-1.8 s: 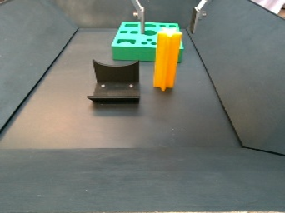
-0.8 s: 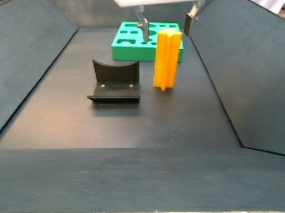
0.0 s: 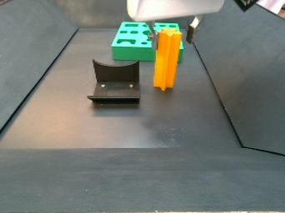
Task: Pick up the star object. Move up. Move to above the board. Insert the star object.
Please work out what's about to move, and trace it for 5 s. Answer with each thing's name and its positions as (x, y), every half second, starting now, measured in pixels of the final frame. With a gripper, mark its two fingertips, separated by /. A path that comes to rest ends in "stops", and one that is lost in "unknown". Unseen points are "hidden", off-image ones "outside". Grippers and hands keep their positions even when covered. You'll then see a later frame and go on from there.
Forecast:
orange star peg: (167, 59) (167, 59) (168, 58) (169, 57) (170, 54) (173, 40) (176, 26) (179, 16) hidden hidden hidden
gripper: (157, 49)/(186, 43) (157, 57)/(185, 50) (166, 56)/(178, 53) (165, 55)/(178, 52) (166, 55)/(179, 52) (166, 46)/(179, 43) (171, 26)/(184, 24) outside outside outside outside

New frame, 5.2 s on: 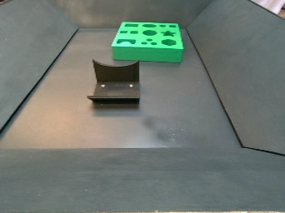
orange star peg: hidden hidden hidden hidden (164, 1) (165, 2) (166, 4) (166, 5) (167, 7) (167, 9) (168, 11)
gripper: outside outside outside outside outside outside outside outside outside outside (164, 2)/(175, 2)

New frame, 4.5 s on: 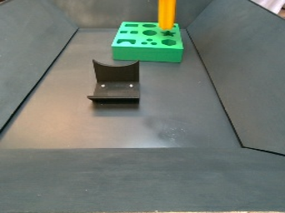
orange star peg: (167, 9) (168, 11) (169, 13) (170, 13) (169, 15) (169, 17) (169, 18) (170, 20) stops
gripper: outside (164, 2)/(175, 2) (165, 4)/(176, 4) (165, 5)/(176, 4) (164, 5)/(175, 5) (163, 13)/(174, 13) (166, 18)/(176, 19) (165, 19)/(176, 20) (163, 22)/(174, 22) stops

